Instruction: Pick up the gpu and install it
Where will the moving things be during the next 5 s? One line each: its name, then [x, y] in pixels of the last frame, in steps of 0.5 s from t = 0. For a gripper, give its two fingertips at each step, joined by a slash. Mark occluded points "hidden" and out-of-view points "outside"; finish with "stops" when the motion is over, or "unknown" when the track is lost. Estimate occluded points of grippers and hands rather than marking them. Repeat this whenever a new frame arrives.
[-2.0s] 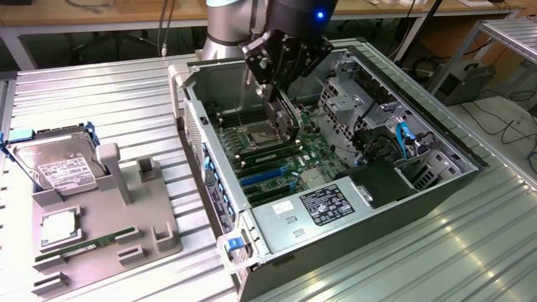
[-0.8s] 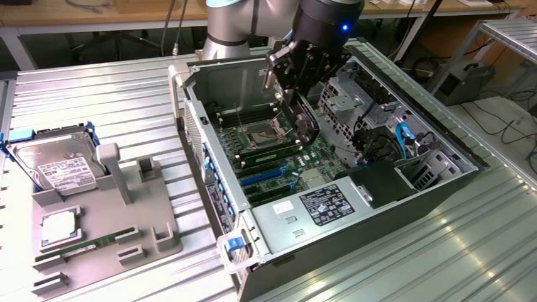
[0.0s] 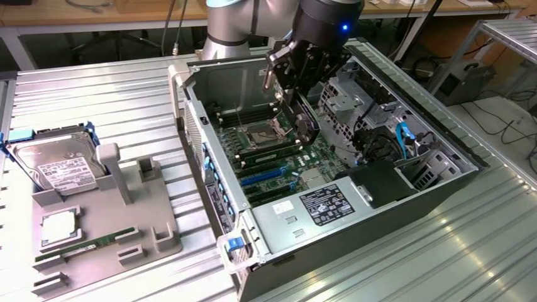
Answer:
graphics card with black fan: [294, 110] [293, 110] [293, 110] [291, 111] [289, 111] [288, 112] [286, 113] [284, 114] [282, 115] stops
gripper: [298, 100]/[290, 102] [299, 100]/[290, 102] [297, 100]/[289, 103] [295, 101]/[288, 105] [294, 102]/[287, 107] [292, 104]/[287, 109] [290, 106]/[286, 111] [289, 107]/[286, 113] [288, 109]/[286, 115] stops

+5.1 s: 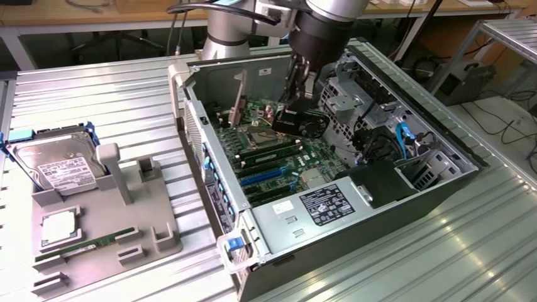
graphics card with black fan: [280, 118] [280, 119] [279, 121] [279, 122] [280, 124] [280, 125] [279, 127] [278, 131] [277, 134] [274, 140] [272, 145]
gripper: [285, 113]/[286, 120] [285, 114]/[286, 121] [284, 116]/[286, 123] [284, 117]/[287, 125] [284, 119]/[288, 126] [286, 120]/[290, 127] [284, 122]/[288, 129] [283, 124]/[287, 131] [281, 129]/[285, 136] [278, 134]/[282, 141] [276, 138]/[280, 145]

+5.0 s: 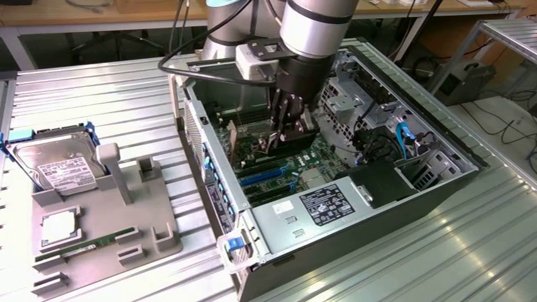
graphics card with black fan: [272, 145] [270, 149] [268, 152] [266, 156] [265, 159] [264, 161] [263, 163] [263, 165] stops
gripper: [276, 138]/[280, 145] [273, 142]/[277, 149] [272, 146]/[276, 153] [270, 149]/[274, 156] [269, 153]/[273, 160] [267, 156]/[271, 163] [267, 158]/[270, 165] [266, 160]/[269, 167] [264, 160]/[268, 166] stops

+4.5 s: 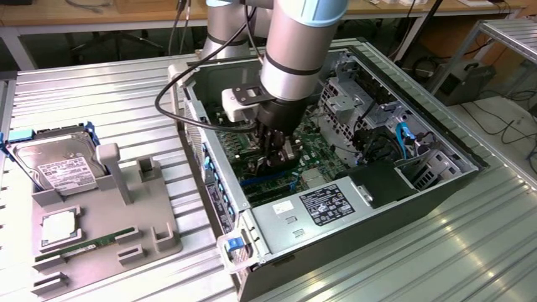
gripper: [263, 161]/[267, 168] [262, 163]/[266, 170] [262, 164]/[265, 171] [262, 164]/[265, 171] [261, 162]/[266, 173] [261, 157]/[267, 170] [262, 150]/[269, 163] [263, 153]/[265, 157] stops

